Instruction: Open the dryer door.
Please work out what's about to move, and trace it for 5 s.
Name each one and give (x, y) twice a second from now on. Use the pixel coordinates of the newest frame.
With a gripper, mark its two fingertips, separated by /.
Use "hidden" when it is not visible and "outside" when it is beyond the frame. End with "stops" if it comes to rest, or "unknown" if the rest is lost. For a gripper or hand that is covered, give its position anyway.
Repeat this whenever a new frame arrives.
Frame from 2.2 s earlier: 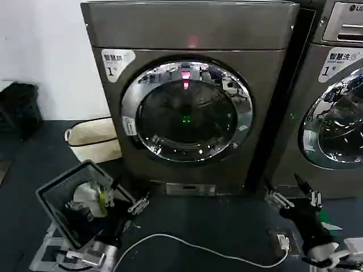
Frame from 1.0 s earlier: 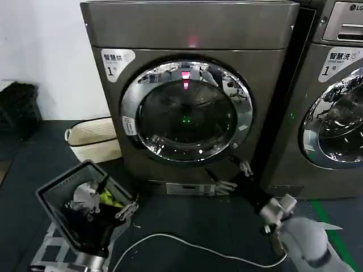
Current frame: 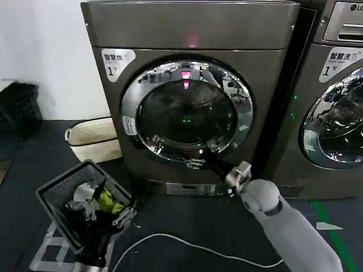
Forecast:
round chrome and glass dryer door: (187, 111) (187, 111) (187, 111) (187, 111) (187, 111) (187, 111) (186, 112) (185, 116) (184, 124) (186, 134) (193, 144)
left gripper: (105, 178)/(135, 193) (105, 180)/(135, 195) (104, 182)/(134, 196) (103, 184)/(133, 197) (102, 186)/(132, 197) (101, 187)/(132, 197) (101, 187)/(133, 197) (97, 186)/(128, 194) (77, 182)/(109, 188) (59, 176)/(91, 181) (66, 169)/(97, 178)
right gripper: (181, 152)/(198, 137) (167, 146)/(184, 130) (152, 139)/(171, 123) (143, 137)/(162, 122) (137, 135)/(154, 122) (129, 136)/(146, 122) (121, 138)/(139, 121) (116, 150)/(134, 130) (126, 174)/(135, 147) (140, 194)/(144, 160) (160, 209)/(163, 170)

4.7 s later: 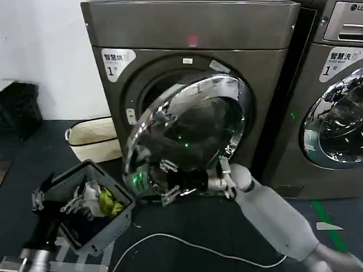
round chrome and glass dryer door: (187, 138) (196, 148) (206, 157) (215, 162) (222, 166) (253, 173) (292, 173) (313, 163) (316, 153) (315, 146) (316, 146)
left gripper: (53, 173)/(86, 177) (74, 166)/(104, 178) (104, 164)/(133, 181) (146, 164)/(169, 182) (178, 161)/(199, 184) (209, 158)/(231, 182) (242, 154)/(264, 181) (270, 153)/(290, 180) (276, 153)/(295, 174) (280, 151)/(299, 176) (205, 157)/(219, 178)
right gripper: (144, 201)/(147, 164) (171, 214)/(173, 175) (202, 218)/(206, 179) (277, 190)/(302, 169) outside outside outside outside outside outside outside

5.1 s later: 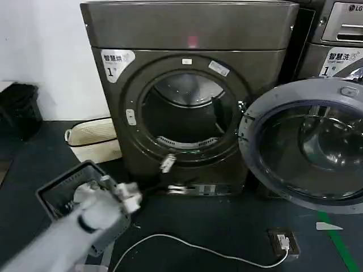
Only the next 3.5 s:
left gripper: (186, 158)/(199, 178) (147, 181)/(151, 193) (123, 187)/(108, 204) (109, 183)/(86, 198) (102, 183)/(80, 194) (96, 188)/(75, 199) (93, 189)/(72, 201) (92, 190)/(71, 201)

